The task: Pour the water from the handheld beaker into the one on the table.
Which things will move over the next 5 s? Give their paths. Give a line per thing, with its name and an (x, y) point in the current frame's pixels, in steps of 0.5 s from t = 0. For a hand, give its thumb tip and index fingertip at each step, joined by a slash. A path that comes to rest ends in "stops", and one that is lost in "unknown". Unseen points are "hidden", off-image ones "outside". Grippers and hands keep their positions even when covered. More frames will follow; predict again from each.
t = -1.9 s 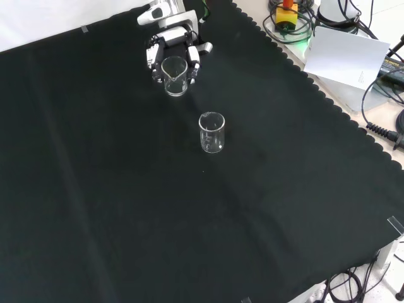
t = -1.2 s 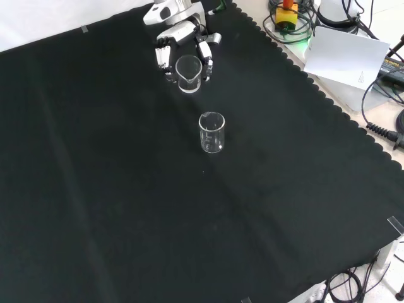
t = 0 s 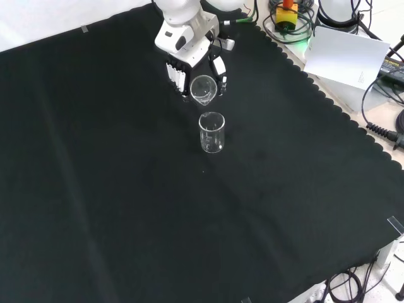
clear glass beaker: (204, 88) (206, 92) (208, 94) (208, 96) (208, 96) (210, 97) stops
white and black robot hand: (222, 93)/(186, 98) (225, 95)/(190, 103) (227, 94)/(192, 106) (227, 96)/(192, 107) (228, 95)/(192, 107) (229, 96)/(193, 109) (230, 98)/(195, 112) stops

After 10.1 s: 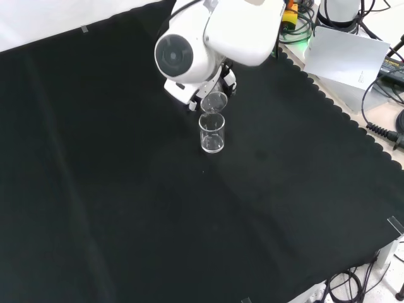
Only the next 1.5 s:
clear glass beaker: (213, 96) (210, 93) (207, 91) (205, 88)
white and black robot hand: (233, 93)/(196, 110) (230, 92)/(193, 106) (227, 91)/(190, 103) (224, 90)/(187, 100)

